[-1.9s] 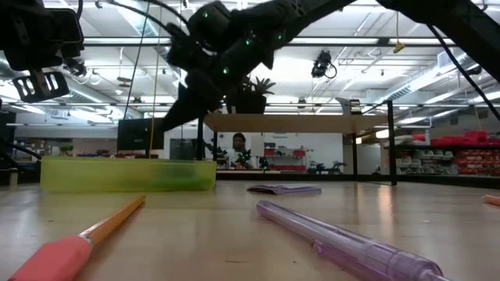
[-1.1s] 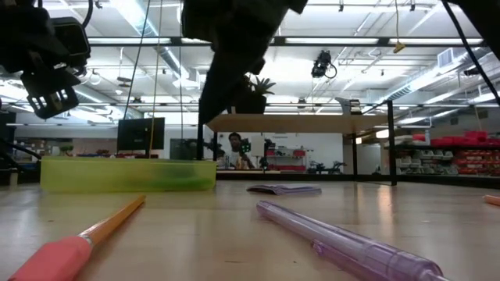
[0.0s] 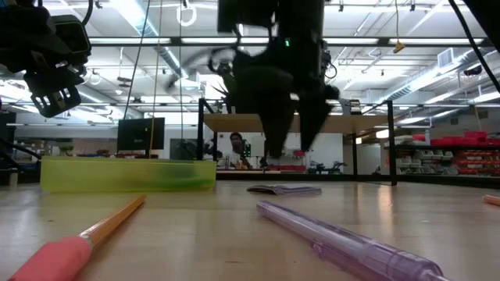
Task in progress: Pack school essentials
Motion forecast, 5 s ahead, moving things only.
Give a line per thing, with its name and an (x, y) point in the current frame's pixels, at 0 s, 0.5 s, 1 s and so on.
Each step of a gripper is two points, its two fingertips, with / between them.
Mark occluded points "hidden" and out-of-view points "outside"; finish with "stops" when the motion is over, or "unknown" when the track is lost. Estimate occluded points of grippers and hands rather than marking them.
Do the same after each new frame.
small purple notepad: (284, 190) (284, 190) (284, 190) (284, 190) (284, 190) (284, 190) (282, 190) (281, 190) (281, 190) (282, 190) (274, 185)
robot's right gripper: (276, 158)/(305, 153) (259, 166)/(298, 165) (232, 148)/(280, 156) (237, 147)/(279, 150) (242, 170)/(284, 173) (254, 174)/(294, 177) (267, 184)/(306, 186) (265, 190)/(306, 193) (265, 193)/(305, 194) (268, 195)/(305, 194) (265, 192)/(301, 192)

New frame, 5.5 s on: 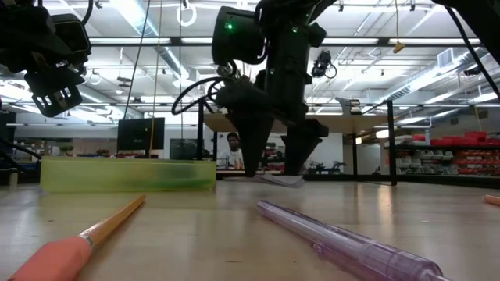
small purple notepad: (266, 180) (247, 161) (227, 148) (210, 139) (201, 134) (191, 128) (178, 115) (165, 92) (175, 86) (171, 121) (164, 111)
robot's left gripper: (80, 83)/(69, 58) (80, 83)/(69, 58) (80, 83)/(69, 58) (83, 84)/(73, 60) (83, 84)/(73, 60) (83, 84)/(73, 60) (83, 84)/(73, 60) (83, 21)/outside outside (48, 12)/outside (48, 14)/outside
robot's right gripper: (251, 176)/(288, 183) (230, 154)/(269, 167) (214, 139)/(254, 158) (186, 123)/(229, 150) (157, 101)/(197, 134) (164, 108)/(201, 135) (162, 104)/(198, 130) (144, 67)/(183, 101) (150, 81)/(188, 105) (153, 116)/(193, 134) (159, 99)/(196, 117)

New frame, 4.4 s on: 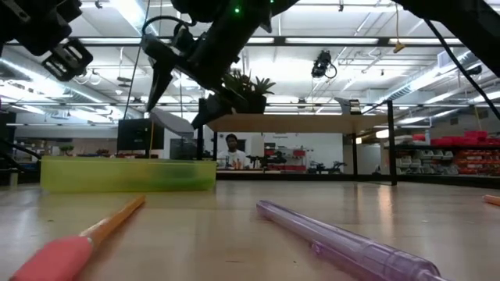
small purple notepad: (172, 123) (165, 113) (159, 103) (152, 93) (163, 118) (174, 143) (175, 146) (173, 145) (171, 153) (169, 160) (168, 160)
robot's left gripper: (47, 8)/outside (48, 14)/outside (48, 14)/outside (50, 15)/outside (50, 16)/outside (49, 15)/outside (50, 16)/outside (50, 16)/outside (50, 16)/outside (49, 16)/outside (47, 22)/outside
robot's right gripper: (150, 111)/(189, 130) (157, 114)/(195, 130) (152, 41)/(187, 67) (131, 74)/(174, 104) (152, 128)/(194, 148) (154, 136)/(195, 156) (151, 132)/(192, 153) (150, 133)/(192, 155) (147, 129)/(189, 153) (143, 115)/(173, 129) (167, 148)/(178, 138)

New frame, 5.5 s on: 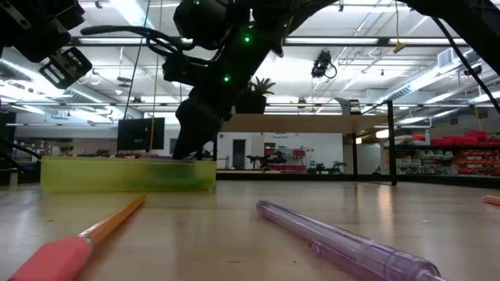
robot's left gripper: (47, 22)/outside (47, 21)/outside (37, 48)/(17, 23) (23, 72)/outside (55, 104)/(32, 88) (97, 110)/(56, 96) (138, 117)/(83, 108) (176, 151)/(112, 145) (146, 170)/(62, 171) (136, 192)/(54, 198) (153, 256)/(44, 265)
robot's right gripper: (176, 157)/(189, 142) (178, 155)/(194, 143) (160, 120)/(183, 117) (209, 115)/(229, 114) (228, 81)/(237, 85) (253, 5)/(259, 22) outside outside outside outside outside

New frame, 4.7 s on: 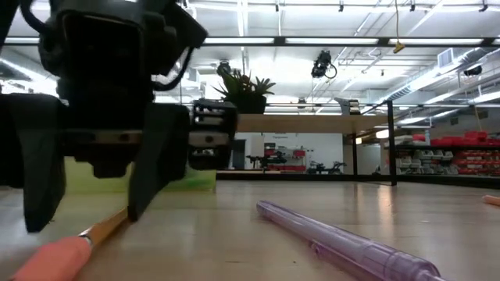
orange pencil with pink eraser cap: (81, 242) (85, 242) (86, 243) (114, 214) (160, 166) (206, 117) (208, 118) (207, 108) (201, 94) (172, 102) (147, 112)
robot's left gripper: (131, 217)/(42, 225) (136, 275)/outside outside (119, 251)/(105, 251) (215, 96)/(203, 91) (260, 104)/(256, 99) (258, 142)/(257, 138) (261, 126)/(260, 124) (248, 110)/(248, 108) (216, 124)/(216, 123) (198, 130)/(198, 129)

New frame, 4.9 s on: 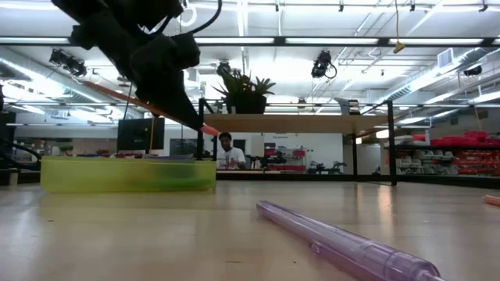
orange pencil with pink eraser cap: (150, 108) (134, 129) (119, 150) (109, 162) (109, 162) (109, 162) (109, 162) (109, 162) (110, 163) (116, 169) (120, 173)
robot's left gripper: (200, 128)/(201, 127) (195, 134)/(196, 133) (183, 144)/(184, 143) (184, 142)/(187, 140) (163, 139)/(164, 133) (102, 140)/(99, 135) (82, 166)/(79, 167) (88, 175)/(87, 176) (98, 175)/(98, 176) (108, 175)/(108, 176) (115, 151)/(116, 149)

